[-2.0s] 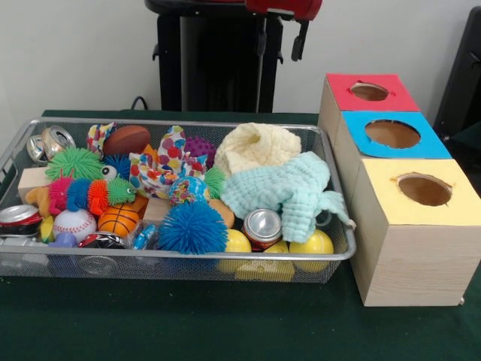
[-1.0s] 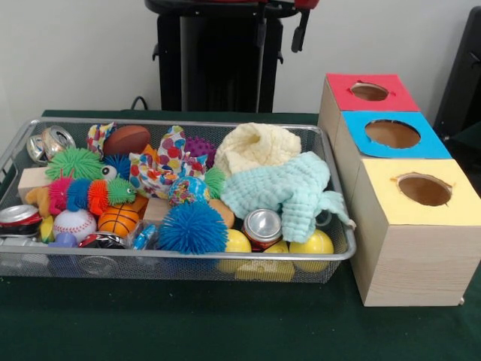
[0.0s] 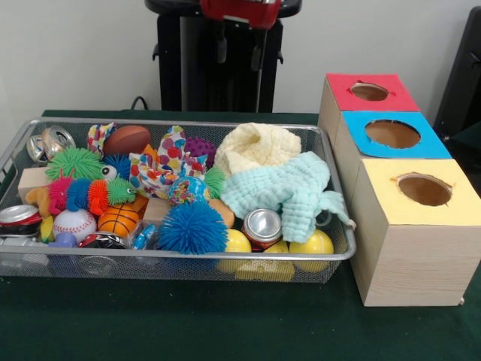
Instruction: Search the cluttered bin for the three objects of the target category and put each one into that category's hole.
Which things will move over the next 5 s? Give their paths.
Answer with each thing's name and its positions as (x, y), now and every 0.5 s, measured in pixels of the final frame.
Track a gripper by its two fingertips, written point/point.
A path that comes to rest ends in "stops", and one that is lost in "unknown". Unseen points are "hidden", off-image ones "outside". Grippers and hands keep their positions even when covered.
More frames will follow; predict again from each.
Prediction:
gripper: (250, 65)/(224, 60) (221, 83)/(195, 77) (202, 107)/(175, 102) (176, 128)/(148, 123) (138, 148)/(108, 142) (122, 164)/(91, 158) (114, 175)/(83, 170) (105, 181)/(74, 175) (82, 178)/(52, 172) (79, 182)/(50, 175) (80, 185)/(52, 179)

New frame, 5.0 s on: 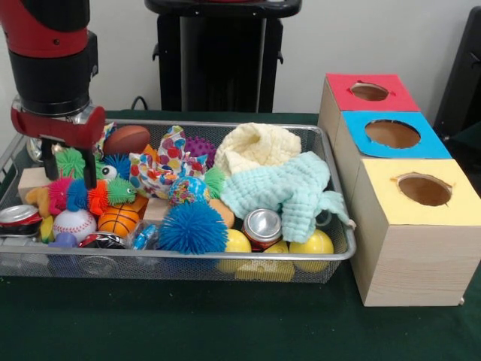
multicolored spiky caterpillar toy: (90, 195) (90, 195) (91, 195) (88, 193) (79, 193) (83, 196) (84, 196) (88, 195) (89, 195) (97, 183) (123, 168)
gripper: (80, 185)/(52, 179) (87, 191)/(59, 185) (92, 193)/(65, 188) (86, 191)/(60, 186) (71, 190)/(45, 185) (75, 198)/(50, 193) (76, 199)/(51, 193) (64, 198)/(64, 198) (63, 197)/(63, 197) (80, 163)/(80, 163) (127, 126)/(127, 126)

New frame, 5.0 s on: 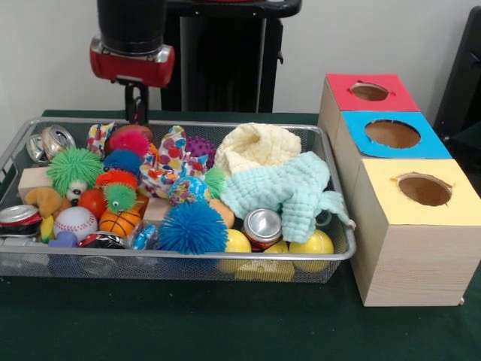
multicolored spiky caterpillar toy: (123, 168) (113, 178) stops
gripper: (127, 126)/(127, 126) (148, 112)/(148, 112) (153, 115)/(126, 111) (144, 125)/(117, 121) (109, 160)/(83, 155) (85, 183)/(59, 178) (77, 189)/(50, 183) (63, 198)/(37, 192) (53, 201)/(28, 195) (45, 199)/(21, 192) (48, 201)/(24, 195)

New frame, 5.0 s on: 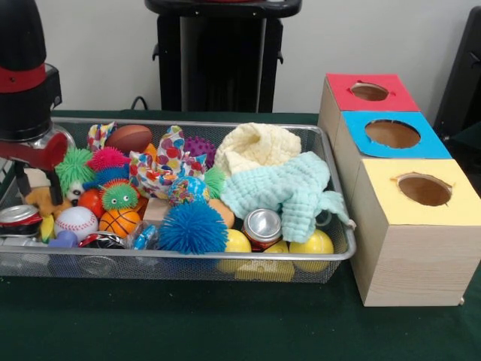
small brown plush animal: (47, 203) (50, 204) (50, 204) (50, 203) (50, 202) (53, 187) (58, 154) (64, 128) (90, 109) (132, 99) (174, 89)
gripper: (50, 202)/(26, 196) (63, 208)/(40, 203) (64, 209)/(40, 204) (62, 208)/(43, 204) (54, 206)/(51, 205) (54, 192)/(51, 192) (56, 152)/(53, 151) (61, 126)/(57, 126) (88, 111)/(84, 110) (131, 101)/(127, 101) (172, 91)/(168, 90)

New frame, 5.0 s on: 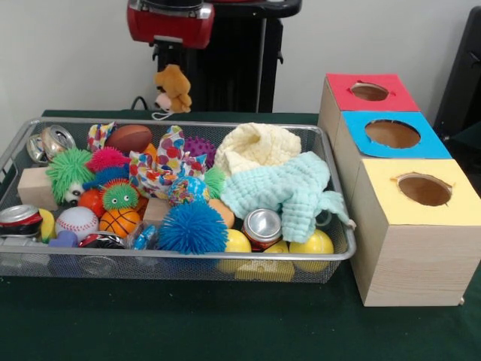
small brown plush animal: (174, 89) (210, 77) (238, 71) (256, 67) (289, 66) (313, 62) (320, 59) (330, 59) (340, 59) (351, 62) (362, 76)
gripper: (171, 91)/(167, 90) (206, 78)/(202, 78) (232, 73)/(229, 72) (251, 69)/(247, 68) (280, 69)/(277, 68) (308, 63)/(304, 63) (314, 59)/(310, 59) (324, 61)/(321, 60) (335, 59)/(332, 58) (345, 63)/(342, 62) (356, 77)/(353, 76)

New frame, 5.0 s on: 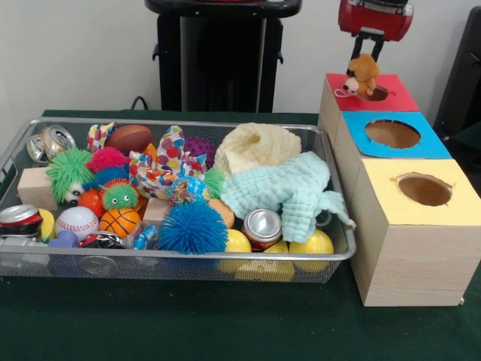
small brown plush animal: (362, 76) (368, 85) (368, 85) (368, 83) (367, 82) (361, 79) (346, 63) (331, 47) (333, 45) (344, 55) (346, 64)
gripper: (356, 76)/(353, 75) (362, 87)/(359, 86) (363, 87)/(360, 87) (364, 87)/(360, 86) (367, 93)/(344, 88) (363, 92)/(340, 87) (349, 64)/(325, 58) (336, 51)/(311, 44) (338, 49)/(314, 43) (351, 55)/(326, 50) (351, 74)/(328, 69)

